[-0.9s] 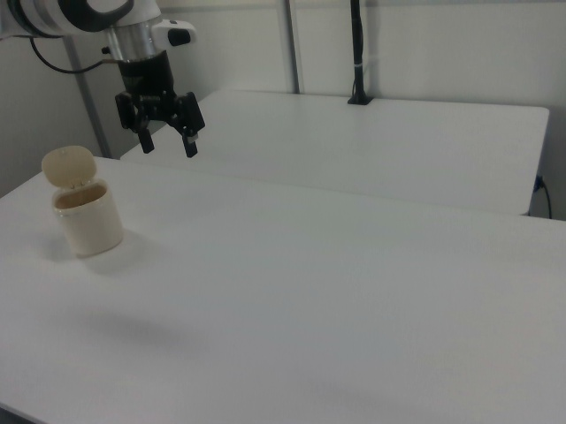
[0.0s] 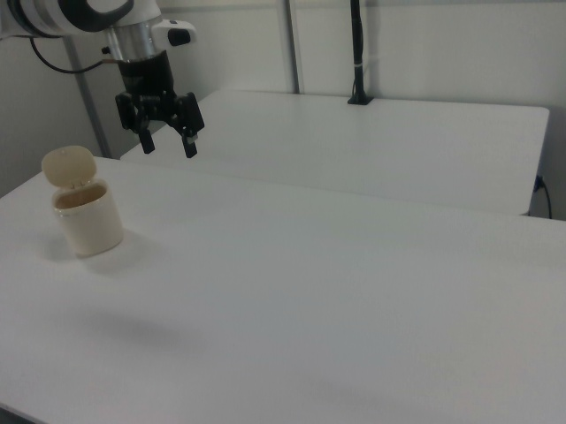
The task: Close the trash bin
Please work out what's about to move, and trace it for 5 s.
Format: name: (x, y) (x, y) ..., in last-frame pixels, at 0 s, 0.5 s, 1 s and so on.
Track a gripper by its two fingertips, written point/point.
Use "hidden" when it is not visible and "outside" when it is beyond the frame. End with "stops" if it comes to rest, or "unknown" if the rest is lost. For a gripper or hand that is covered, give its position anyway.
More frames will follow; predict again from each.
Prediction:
cream trash bin lid: (69, 167) (69, 167) (69, 167) (69, 167) (69, 167) (69, 167) (69, 168) (72, 174) (74, 179) (76, 185) (78, 189)
gripper: (190, 156)/(151, 152) (177, 161)/(168, 161) (171, 160)/(171, 160) (154, 149)/(153, 149) (105, 133)/(105, 133) (73, 127)/(73, 127) (59, 140)/(58, 140) (65, 142)/(65, 142) (81, 163)/(81, 163) (84, 182)/(84, 183) (85, 199)/(84, 199)

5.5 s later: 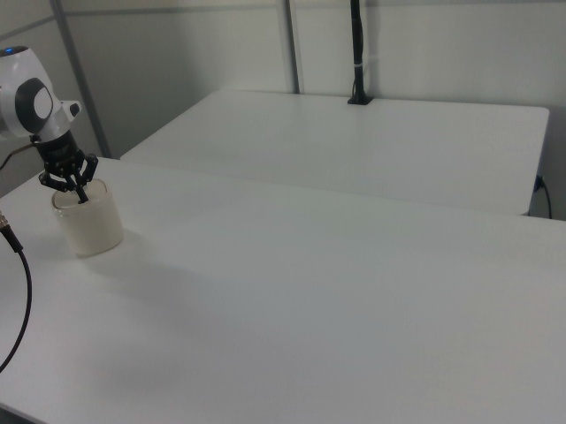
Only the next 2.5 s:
gripper: (85, 200)/(85, 200) (107, 164)/(107, 164) (151, 157)/(151, 157) (168, 167)/(164, 167) (185, 167)/(158, 166) (190, 163)/(151, 160)

